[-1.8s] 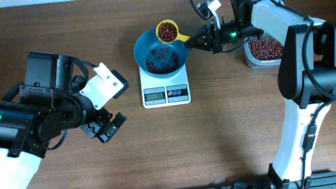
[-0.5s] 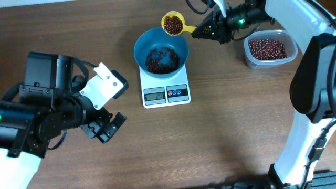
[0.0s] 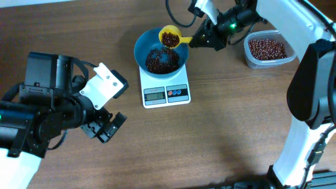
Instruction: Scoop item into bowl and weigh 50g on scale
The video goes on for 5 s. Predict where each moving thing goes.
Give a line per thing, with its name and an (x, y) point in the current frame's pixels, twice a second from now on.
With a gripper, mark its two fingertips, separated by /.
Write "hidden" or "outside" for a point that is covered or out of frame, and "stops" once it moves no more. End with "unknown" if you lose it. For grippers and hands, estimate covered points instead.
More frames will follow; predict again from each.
yellow measuring scoop: (175, 38) (176, 35) (174, 36) (173, 35) (172, 33) (172, 35) (170, 37) (170, 37) (171, 35) (171, 35) (173, 30)
robot's right gripper: (190, 44)/(190, 44) (191, 42)/(191, 42) (188, 42)/(188, 42) (187, 43)/(188, 43) (187, 41)/(187, 41) (184, 43)/(184, 43) (183, 45)/(183, 44) (183, 44)/(183, 44) (184, 41)/(185, 41) (185, 42)/(185, 42) (179, 45)/(179, 45)

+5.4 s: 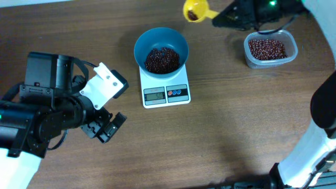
yellow measuring scoop: (201, 11) (231, 22) (260, 32) (271, 42) (276, 50) (280, 54) stops
robot's right gripper: (212, 22)/(212, 22) (297, 42)/(297, 42) (271, 44)/(271, 44) (290, 33)/(290, 33) (278, 50)/(279, 51) (272, 48)/(284, 73) (301, 37)/(316, 68) (296, 103)/(300, 137) (307, 60)/(320, 83) (273, 87)/(293, 106) (238, 94)/(272, 82)

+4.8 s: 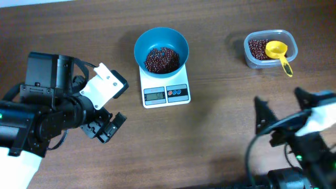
robot's left gripper: (98, 93)/(125, 119) (98, 94)/(125, 119) (98, 94)/(125, 119) (98, 94)/(125, 119) (90, 115)/(122, 134) (62, 131)/(104, 146) (40, 141)/(88, 148) (5, 163)/(61, 154) (17, 119)/(67, 112) (36, 102)/(79, 97) (50, 110)/(88, 106)
robot's right gripper: (257, 98)/(294, 90) (236, 92)/(269, 80) (234, 93)/(266, 82) stops

